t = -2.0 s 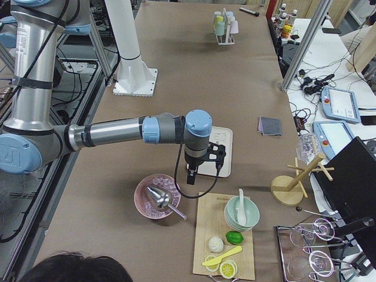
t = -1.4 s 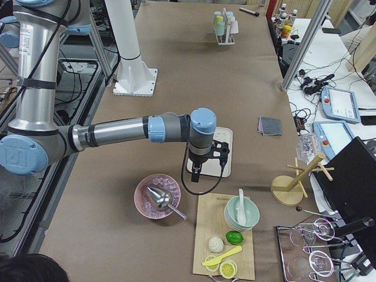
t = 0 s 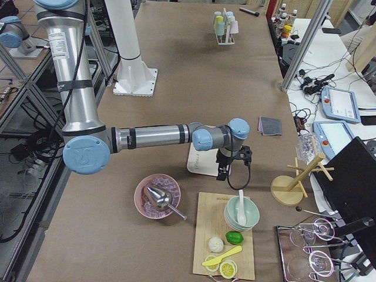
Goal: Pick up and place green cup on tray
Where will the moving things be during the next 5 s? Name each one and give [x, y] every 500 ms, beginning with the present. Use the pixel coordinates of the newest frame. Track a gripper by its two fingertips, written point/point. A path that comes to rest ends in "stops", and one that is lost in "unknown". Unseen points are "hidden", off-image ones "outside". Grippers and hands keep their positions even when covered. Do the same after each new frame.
cream rectangular tray: [210, 151] [210, 151] [210, 151] [210, 151] [210, 151] [210, 151] [211, 149] [211, 147] [212, 145] [212, 134] [212, 118]
robot's left gripper: outside/[212, 4] [210, 8]/[210, 14] [212, 20]/[205, 27] [215, 24]/[205, 29] [213, 23]/[203, 28] [211, 27]/[203, 28] [212, 30]/[207, 26] [214, 33]/[209, 28] [216, 33]/[212, 27] [219, 34]/[214, 29] [220, 33]/[215, 28]
robot's right gripper: [218, 163]/[219, 180] [216, 164]/[215, 178] [212, 167]/[212, 180] [210, 172]/[210, 181] [209, 172]/[209, 180] [208, 173]/[208, 179] [208, 175]/[208, 177] [207, 175]/[207, 176] [209, 169]/[209, 170] [213, 160]/[213, 161] [213, 147]/[213, 148]

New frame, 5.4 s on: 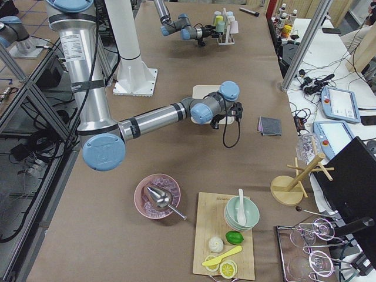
cream rectangular tray: [213, 104] [208, 87] [203, 77] [198, 72] [198, 74] stops
green cup: [220, 27] [221, 24] [222, 16] [223, 4] [219, 13] [214, 24] [203, 41] [195, 55] [200, 62] [204, 68] [202, 69]
robot's left gripper: [221, 35]/[216, 30] [222, 33]/[218, 28] [222, 24]/[218, 20] [225, 9]/[221, 6] [223, 9]/[221, 12] [218, 25]/[214, 32] [208, 42]/[201, 49] [197, 61]/[189, 65] [207, 68]/[200, 71] [208, 73]/[200, 75] [205, 74]/[197, 76]
robot's right gripper: [212, 125]/[212, 126] [206, 102]/[206, 103] [202, 90]/[202, 91] [199, 86]/[199, 87] [197, 87]/[197, 88] [206, 85]/[205, 94] [213, 101]/[214, 114] [217, 128]/[218, 143] [221, 147]/[222, 165] [214, 162]/[215, 181] [207, 170]/[207, 190]

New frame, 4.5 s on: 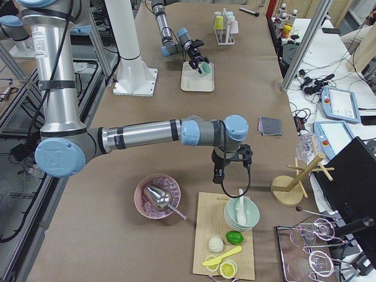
green cup: [204, 68] [202, 69] [200, 70] [199, 70] [198, 72] stops
robot's left gripper: [208, 72]/[201, 75] [205, 74]/[198, 76] [203, 75]/[196, 77] [202, 75]/[195, 77] [203, 74]/[193, 76] [203, 72]/[193, 75] [204, 62]/[193, 65] [223, 52]/[214, 59] [249, 24]/[244, 35] [244, 3]/[243, 11] outside/[228, 5]
robot's right gripper: [215, 161]/[216, 180] [208, 170]/[208, 189] [205, 173]/[204, 192] [204, 175]/[203, 194] [204, 175]/[203, 195] [205, 175]/[203, 195] [205, 176]/[204, 196] [206, 175]/[205, 195] [206, 176]/[206, 196] stops

